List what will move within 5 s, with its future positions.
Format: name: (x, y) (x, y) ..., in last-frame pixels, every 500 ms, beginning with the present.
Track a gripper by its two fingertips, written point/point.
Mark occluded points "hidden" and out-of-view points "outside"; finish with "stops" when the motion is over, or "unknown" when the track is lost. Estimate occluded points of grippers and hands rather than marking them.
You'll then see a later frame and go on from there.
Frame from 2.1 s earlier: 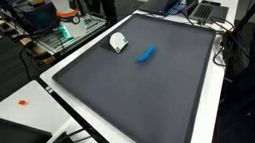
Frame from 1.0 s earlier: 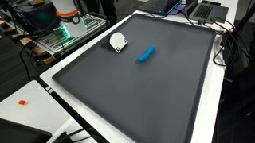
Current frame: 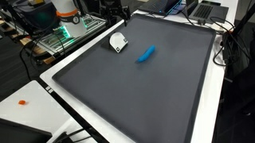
white dough scraper: (118, 42) (118, 42) (118, 42) (119, 42) (120, 41) (122, 39) (128, 30) (140, 25) (149, 29) (155, 35) (156, 37)
gripper: (111, 25)/(125, 26) (109, 31)/(123, 34) (110, 35)/(124, 38) (113, 38)/(123, 40) (120, 40)/(121, 40) (123, 38)/(124, 38) (128, 27)/(129, 27) (139, 22)/(140, 21) (151, 28)/(151, 27) (153, 34)/(154, 34) (154, 36)/(154, 36)

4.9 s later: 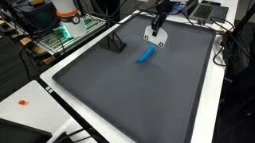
white dough scraper: (155, 37) (156, 38) (156, 42) (155, 43) (154, 44) (152, 44) (150, 40) (152, 37) (153, 37) (152, 40) (152, 43)
gripper: (154, 36)/(154, 36) (155, 38)/(155, 37) (155, 41)/(155, 41) (155, 43)/(155, 43) (153, 45)/(153, 44) (151, 43)/(151, 43) (149, 39)/(149, 38) (150, 36)/(151, 36) (151, 36)/(152, 36) (151, 40)/(151, 39) (151, 44)/(151, 43)

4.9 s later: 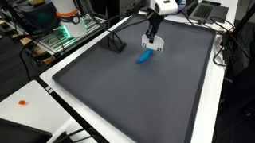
white dough scraper: (153, 43) (152, 45) (152, 46) (151, 47) (150, 47) (150, 46) (150, 43) (152, 42) (152, 43) (150, 46) (149, 48)
gripper: (151, 43)/(151, 42) (151, 45)/(151, 44) (150, 46)/(150, 46) (149, 47)/(149, 47) (149, 47)/(149, 46) (149, 45)/(149, 45) (149, 42)/(149, 42) (153, 40)/(153, 39) (150, 43)/(151, 43) (148, 47)/(148, 46) (147, 48)/(148, 47)

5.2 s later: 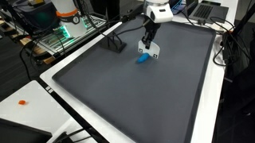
white dough scraper: (149, 49) (148, 50) (148, 49) (146, 48) (144, 46) (145, 45) (147, 45) (148, 48) (147, 52) (146, 54) (145, 53)
gripper: (147, 49)/(148, 48) (147, 50)/(147, 49) (146, 49)/(147, 49) (144, 47)/(145, 47) (143, 45)/(143, 45) (143, 44)/(144, 44) (146, 43)/(146, 43) (146, 47)/(146, 47) (146, 51)/(146, 51) (144, 53)/(145, 52) (144, 53)/(144, 53)

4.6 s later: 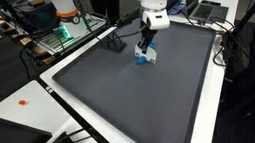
white dough scraper: (145, 54) (144, 53) (143, 52) (141, 47) (139, 40) (134, 36) (128, 33) (123, 33) (120, 37) (119, 40) (119, 42)
gripper: (144, 53)/(144, 53) (143, 53)/(144, 53) (141, 51)/(141, 50) (138, 47)/(139, 47) (139, 35)/(140, 35) (136, 25)/(137, 25) (128, 25)/(128, 25) (125, 31)/(126, 31) (121, 36)/(121, 36) (121, 38)/(122, 38) (121, 39)/(121, 39)

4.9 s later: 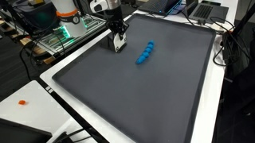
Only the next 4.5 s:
gripper: (121, 39)/(121, 39) (121, 39)/(121, 39) (120, 40)/(121, 40) (121, 39)/(121, 40) (120, 39)/(122, 40) (117, 37)/(126, 38) (113, 30)/(127, 32) (109, 22)/(125, 23) (113, 14)/(130, 11) (120, 12)/(133, 6)

